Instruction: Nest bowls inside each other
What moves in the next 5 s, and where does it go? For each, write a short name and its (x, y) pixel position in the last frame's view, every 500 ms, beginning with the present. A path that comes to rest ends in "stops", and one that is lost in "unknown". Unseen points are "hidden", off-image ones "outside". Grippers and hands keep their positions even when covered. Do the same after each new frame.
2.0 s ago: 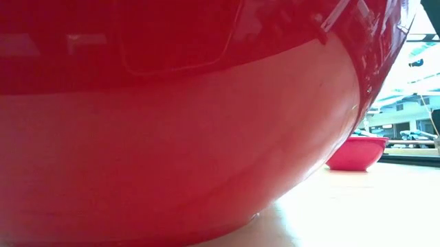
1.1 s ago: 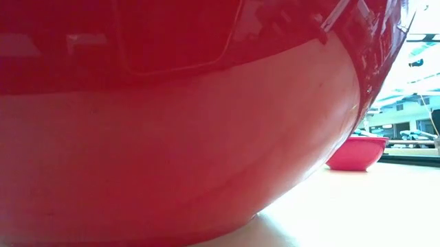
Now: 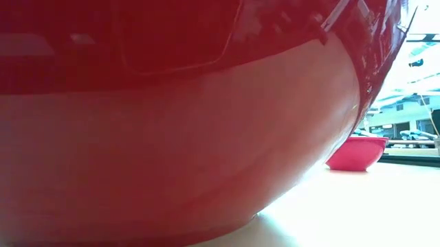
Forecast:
large glossy red bowl: (168, 106) (182, 105) (187, 104) stops

